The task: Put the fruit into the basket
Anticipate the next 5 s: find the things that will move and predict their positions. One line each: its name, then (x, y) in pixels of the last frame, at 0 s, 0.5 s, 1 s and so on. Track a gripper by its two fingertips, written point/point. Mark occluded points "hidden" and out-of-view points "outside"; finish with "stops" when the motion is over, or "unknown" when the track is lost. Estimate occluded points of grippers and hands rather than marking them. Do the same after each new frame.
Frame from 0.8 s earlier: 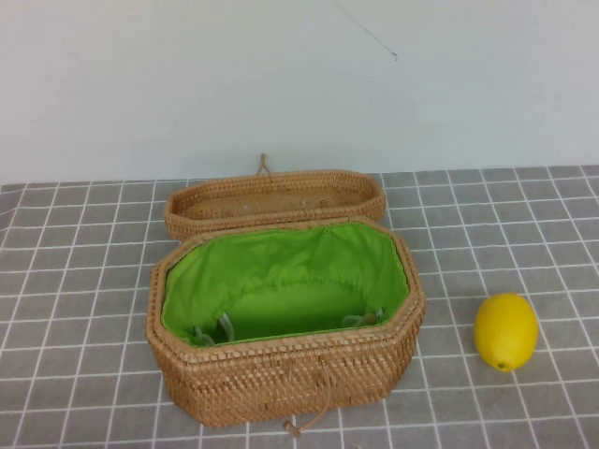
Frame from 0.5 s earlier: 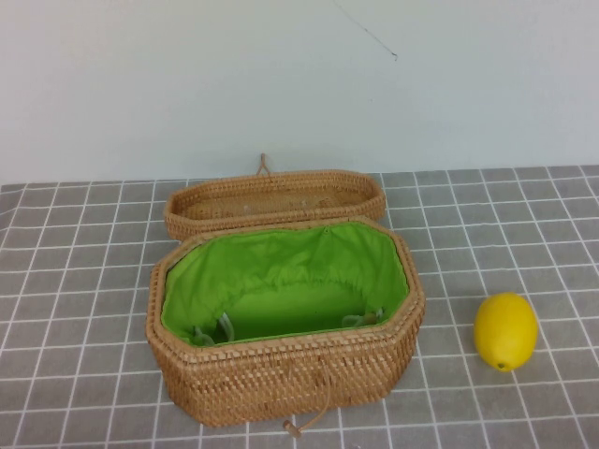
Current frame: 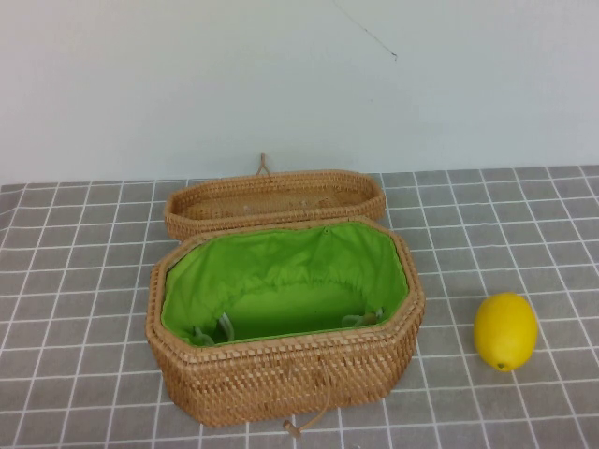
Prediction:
yellow lemon: (505, 331) (505, 331) (505, 331) (505, 331) (505, 331) (505, 331) (505, 331) (500, 293) (492, 245) (432, 152) (317, 222)
black robot gripper: outside outside outside outside outside outside (539, 285)/(577, 288) (510, 264)/(560, 266) (474, 237)/(537, 238) (398, 157)/(469, 158) (290, 238)/(352, 218)

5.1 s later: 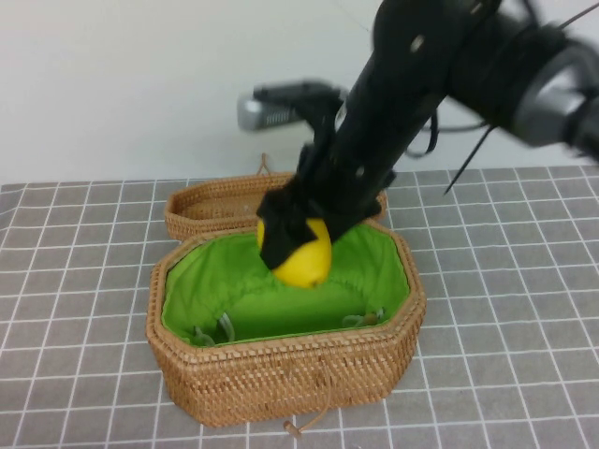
yellow lemon: (295, 248) (313, 288) (315, 301) stops
black robot gripper: (270, 267)/(329, 240) (284, 306)/(341, 286) (280, 299)/(327, 286) (329, 185)/(363, 185) (467, 208)/(491, 205) outside outside outside outside outside outside

